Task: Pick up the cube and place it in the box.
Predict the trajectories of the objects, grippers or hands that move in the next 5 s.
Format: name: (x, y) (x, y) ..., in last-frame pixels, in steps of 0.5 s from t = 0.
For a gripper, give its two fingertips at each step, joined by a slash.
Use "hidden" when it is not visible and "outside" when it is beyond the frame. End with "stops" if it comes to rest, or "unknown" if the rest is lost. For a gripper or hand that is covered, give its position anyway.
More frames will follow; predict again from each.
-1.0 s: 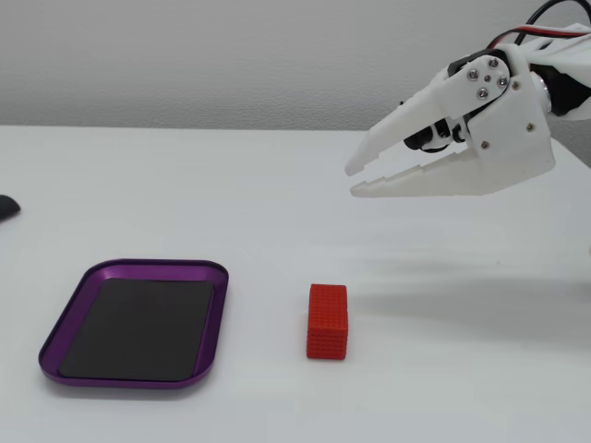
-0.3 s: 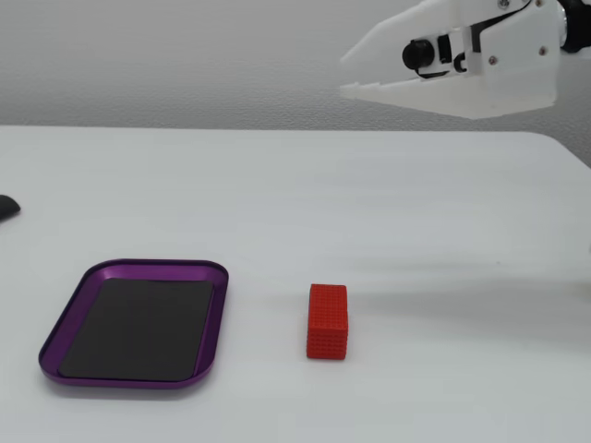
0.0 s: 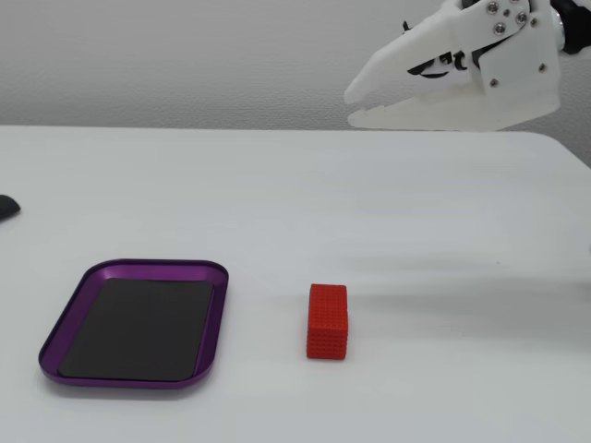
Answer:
red block: (328, 321) (328, 321) (328, 321) (328, 321) (326, 315) (295, 272) (175, 170) (164, 228) (152, 287) (135, 322) (119, 323)
white robot gripper: (346, 100)/(349, 120) (226, 207)/(310, 240) (253, 263)/(365, 287) (275, 299)/(373, 320) (299, 313)/(362, 322) (266, 271)/(318, 277) (152, 162)/(191, 192) (143, 208)/(188, 236) (133, 254)/(185, 281) (121, 253)/(184, 283) (156, 182)/(223, 233)

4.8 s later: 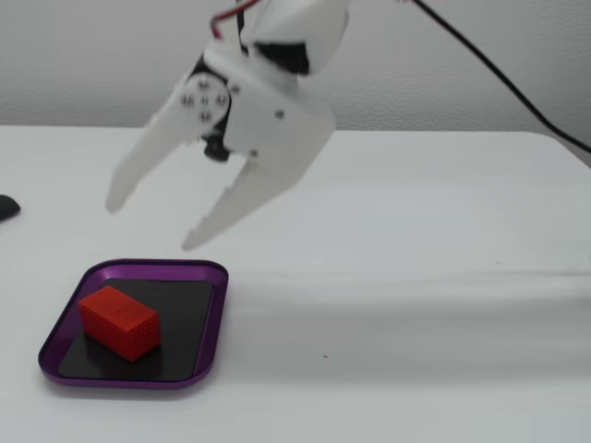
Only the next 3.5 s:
white robot gripper: (112, 210)/(185, 247) (223, 141)/(280, 210) (295, 127)/(343, 217) (348, 188)/(371, 238) (373, 226)/(379, 244) stops

